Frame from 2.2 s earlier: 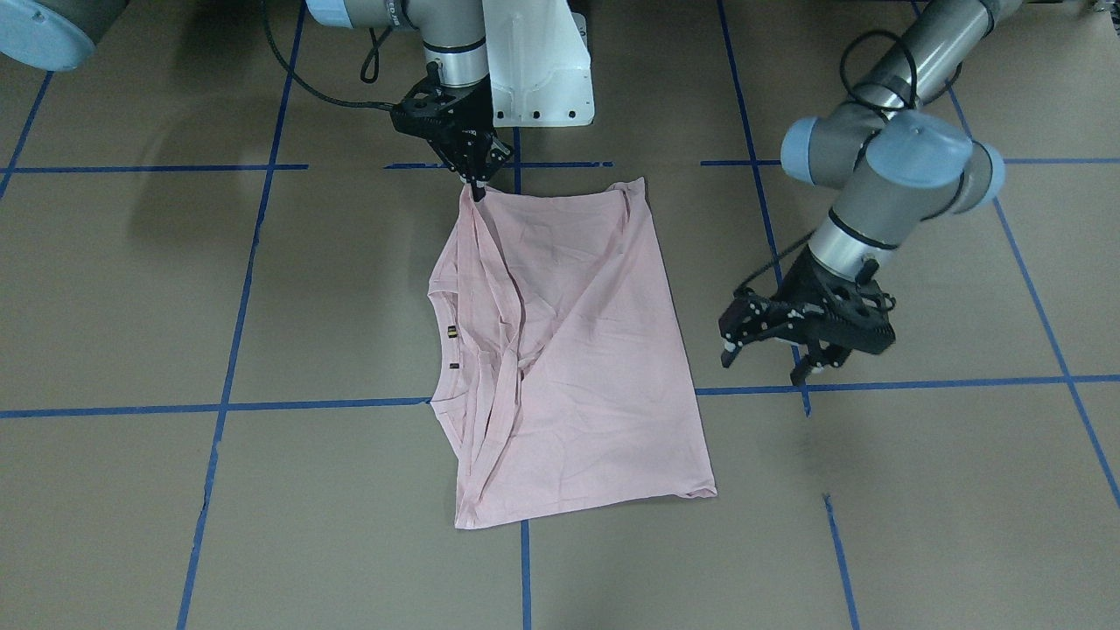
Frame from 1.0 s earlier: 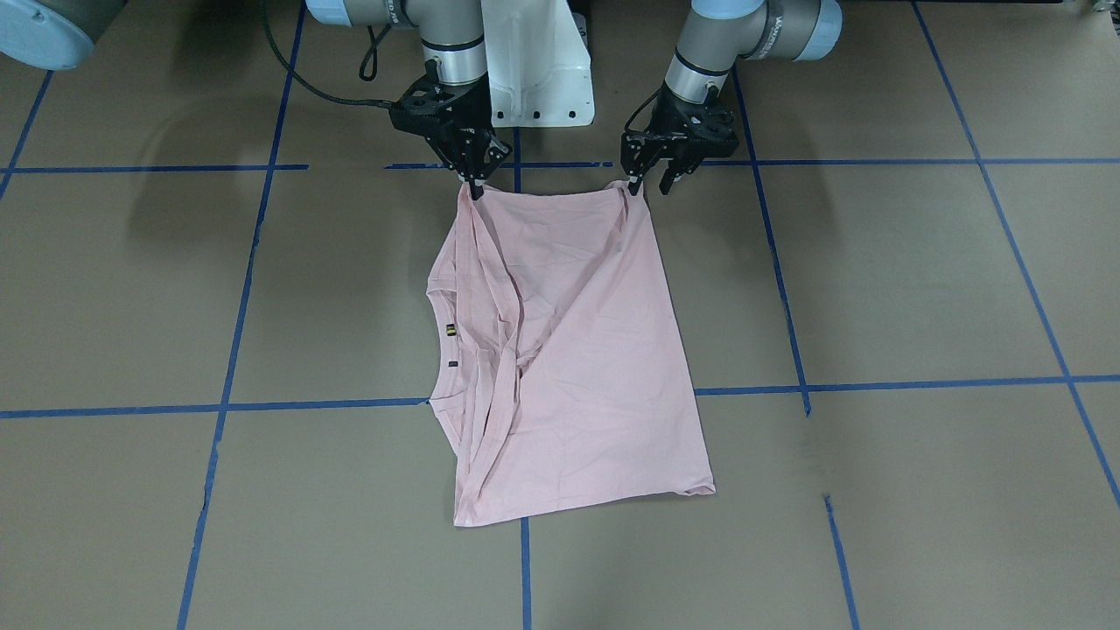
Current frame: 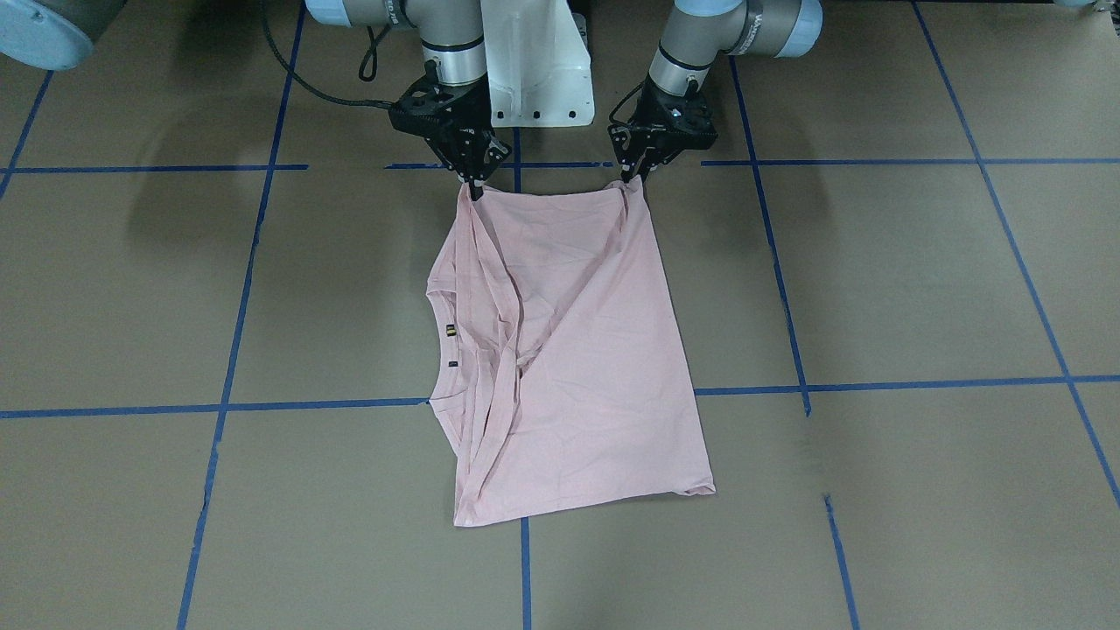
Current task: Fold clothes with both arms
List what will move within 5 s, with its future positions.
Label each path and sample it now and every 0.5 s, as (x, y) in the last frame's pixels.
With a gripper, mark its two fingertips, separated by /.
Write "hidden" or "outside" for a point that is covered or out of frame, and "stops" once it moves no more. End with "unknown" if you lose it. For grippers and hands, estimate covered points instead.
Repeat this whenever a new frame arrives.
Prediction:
pink T-shirt: (567, 355) (566, 354) (564, 353) (562, 351) (557, 344) (540, 307) (522, 271) (517, 269) (517, 283) (518, 294) (518, 294)
robot's left gripper: (638, 183)/(623, 182) (630, 184)/(622, 184) (636, 189)/(625, 189) (635, 191)/(629, 191) (631, 179)/(631, 179) (611, 88)/(610, 88) (609, 109)/(608, 109) (615, 210)/(614, 209) (645, 321)/(635, 320) (730, 395)/(664, 389) (739, 363)/(670, 347)
robot's right gripper: (476, 199)/(475, 199) (475, 200)/(474, 200) (475, 200)/(474, 200) (474, 201)/(473, 201) (462, 184)/(461, 183) (426, 101)/(425, 101) (427, 120)/(426, 120) (438, 215)/(437, 214) (448, 330)/(437, 326) (431, 427)/(378, 410) (391, 416)/(320, 406)

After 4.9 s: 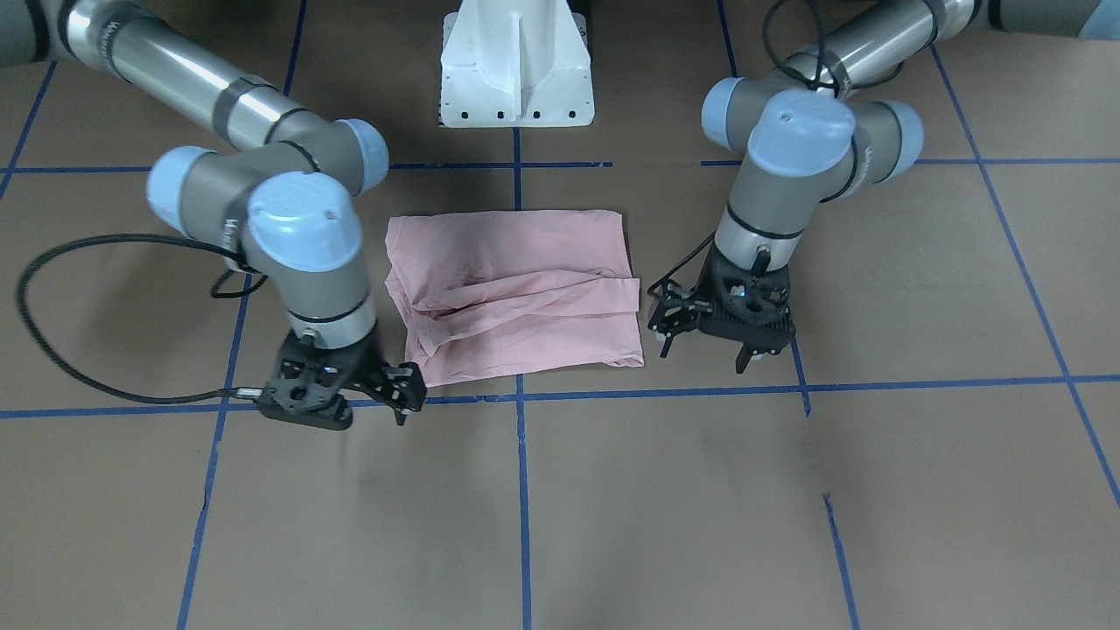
robot's left gripper: (735, 370)/(666, 355) (827, 330)/(755, 305) (1095, 322)/(1006, 290) outside/(1102, 269) outside outside outside stops
robot's right gripper: (402, 420)/(332, 408) (234, 389)/(155, 392) outside outside outside outside outside stops

